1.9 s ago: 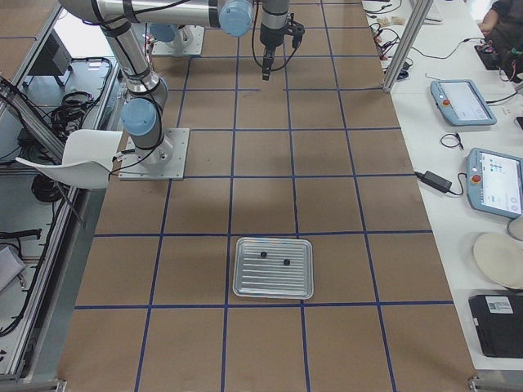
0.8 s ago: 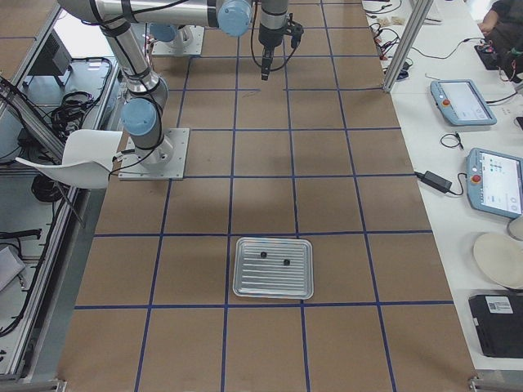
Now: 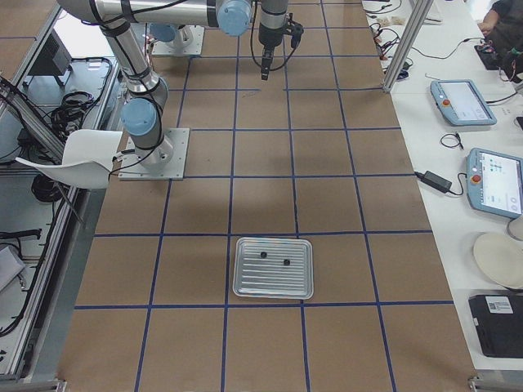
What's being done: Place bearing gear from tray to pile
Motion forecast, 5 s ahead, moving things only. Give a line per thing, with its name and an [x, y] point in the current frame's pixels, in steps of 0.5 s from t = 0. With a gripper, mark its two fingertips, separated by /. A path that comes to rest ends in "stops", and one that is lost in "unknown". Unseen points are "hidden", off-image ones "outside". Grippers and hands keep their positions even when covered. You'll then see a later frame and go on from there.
robot's right gripper: [267, 63]/[264, 79] [267, 63]/[264, 79] [268, 65]/[264, 81] [276, 91]/[269, 108] [279, 133]/[272, 153] [283, 182]/[277, 205] [286, 218]/[280, 242] [288, 242]/[283, 266] [289, 249]/[284, 273] [289, 253]/[284, 274] [288, 256]/[284, 273]

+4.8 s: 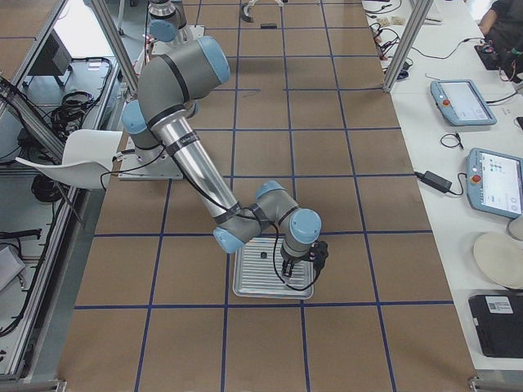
small black bearing gear: hidden hidden hidden hidden [312, 221] hidden hidden hidden hidden hidden [273, 81]
robot's right gripper: [289, 255]/[285, 273] [288, 259]/[285, 271] [287, 262]/[286, 268] [299, 247]/[298, 254] [319, 190]/[317, 196] [319, 131]/[316, 134] [306, 92]/[303, 95] [289, 80]/[286, 83] [276, 75]/[273, 78] [273, 78]/[270, 80] [279, 72]/[270, 80]

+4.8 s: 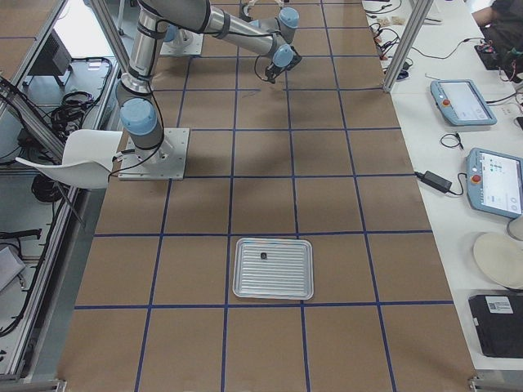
small black bearing gear: [273, 81] hidden hidden hidden [273, 81] hidden hidden hidden [281, 65] [282, 52] [284, 26]
robot's left gripper: outside/[286, 4] outside/[285, 7] [280, 14]/[282, 24] [281, 43]/[283, 54] [279, 64]/[281, 77] [275, 72]/[277, 84] [273, 76]/[274, 87] [274, 80]/[274, 84] [277, 70]/[278, 74] [282, 38]/[283, 42] [279, 18]/[280, 21]
robot's right gripper: [275, 76]/[269, 81] [290, 67]/[278, 78] [304, 87]/[294, 101] [301, 124]/[295, 142] [285, 166]/[283, 188] [274, 211]/[271, 235] [274, 234]/[271, 258] [271, 242]/[269, 259] [269, 245]/[266, 261] [265, 248]/[263, 263] [264, 249]/[262, 263]

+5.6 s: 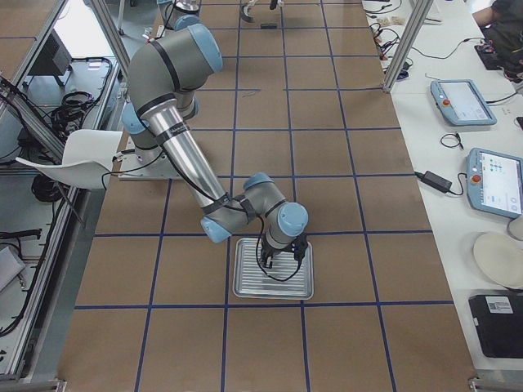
robot's left gripper: [270, 10]/[270, 12] [270, 9]/[270, 15] [274, 0]/[274, 10] outside/[289, 2] outside outside outside outside outside outside [283, 18]/[286, 29]
robot's right gripper: [263, 252]/[262, 261] [263, 253]/[262, 259] [268, 239]/[267, 246] [287, 197]/[285, 202] [295, 146]/[293, 151] [287, 103]/[284, 107] [278, 84]/[275, 87] [266, 77]/[263, 80] [266, 76]/[263, 80] [281, 71]/[272, 83] [289, 79]/[281, 94]

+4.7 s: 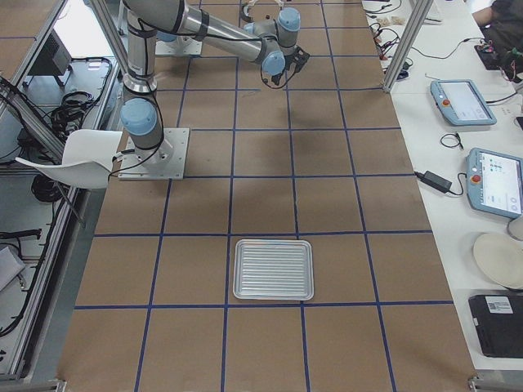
robot's left gripper: outside/[288, 3] [283, 31]/[285, 42] [273, 59]/[275, 70] [266, 72]/[267, 84] [264, 76]/[265, 87] [266, 76]/[266, 87] [266, 79]/[266, 83] [276, 59]/[277, 63] [285, 28]/[286, 32] [275, 14]/[275, 17] [269, 13]/[268, 16]
robot's right gripper: [286, 71]/[276, 84] [286, 84]/[278, 100] [269, 93]/[263, 111] [260, 79]/[255, 96] [271, 61]/[267, 78] [270, 59]/[266, 75] stops

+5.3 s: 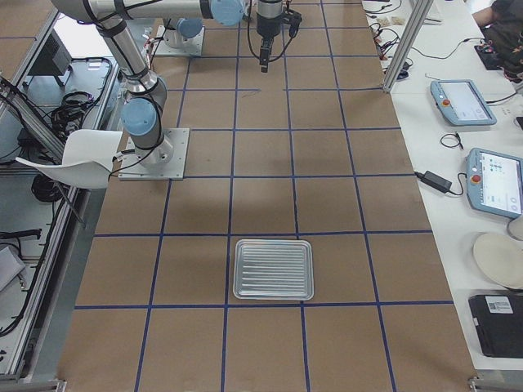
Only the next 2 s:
robot's left gripper: [269, 12]/[269, 15] [271, 3]/[270, 12] outside outside outside

